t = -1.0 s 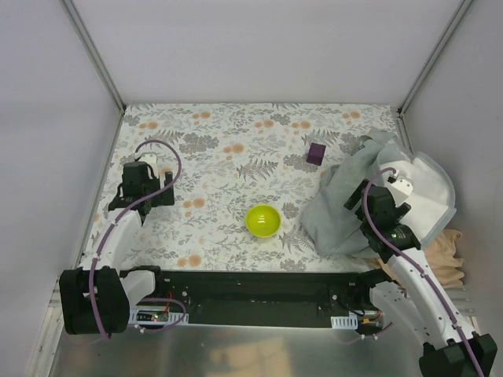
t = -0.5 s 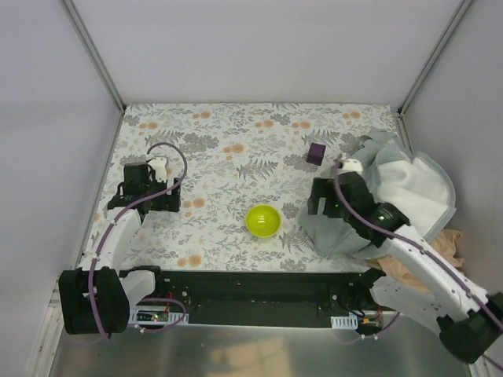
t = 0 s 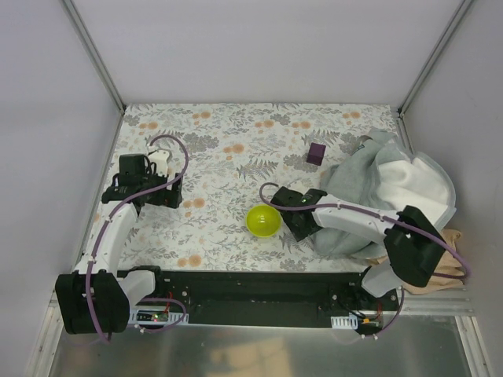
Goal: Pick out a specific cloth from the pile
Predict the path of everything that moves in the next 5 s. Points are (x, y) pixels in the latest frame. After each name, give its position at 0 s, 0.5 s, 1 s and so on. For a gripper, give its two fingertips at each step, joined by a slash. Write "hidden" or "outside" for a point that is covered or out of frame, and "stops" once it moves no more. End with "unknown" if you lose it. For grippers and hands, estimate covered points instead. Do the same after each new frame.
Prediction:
orange cloth: hidden (349, 207) (349, 207) (349, 207) (347, 207) (313, 180) (260, 143) (163, 151) (128, 189) (125, 194) (125, 194)
grey garment with white lining: (380, 200) (390, 194) (430, 181) (417, 191) (415, 192) (409, 196) (404, 197) (398, 199) stops
left gripper: (179, 174)/(145, 171) (180, 168)/(150, 162) (235, 167)/(210, 151) (353, 202)/(339, 182) (351, 200)/(347, 195) (335, 148)/(331, 143) (271, 86)/(266, 81) (161, 99)/(155, 97) (123, 166)/(115, 164) (160, 186)/(131, 181) (169, 165)/(136, 162)
right gripper: (302, 237)/(313, 225) (354, 169)/(360, 166) (446, 149)/(451, 152) (430, 158)/(435, 159) (428, 161)/(433, 163) (415, 165)/(420, 166) (383, 169)/(388, 170) (354, 193)/(360, 194) (339, 209)/(348, 210) (326, 212)/(360, 212) (321, 204)/(355, 206)

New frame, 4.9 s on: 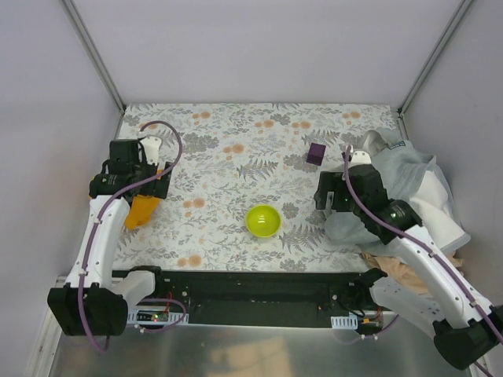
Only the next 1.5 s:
left gripper: (169, 163)/(136, 160) (170, 177)/(135, 176) (171, 186)/(136, 185) (170, 184)/(134, 183)
right gripper: (320, 207)/(354, 209) (328, 181)/(364, 186) stops

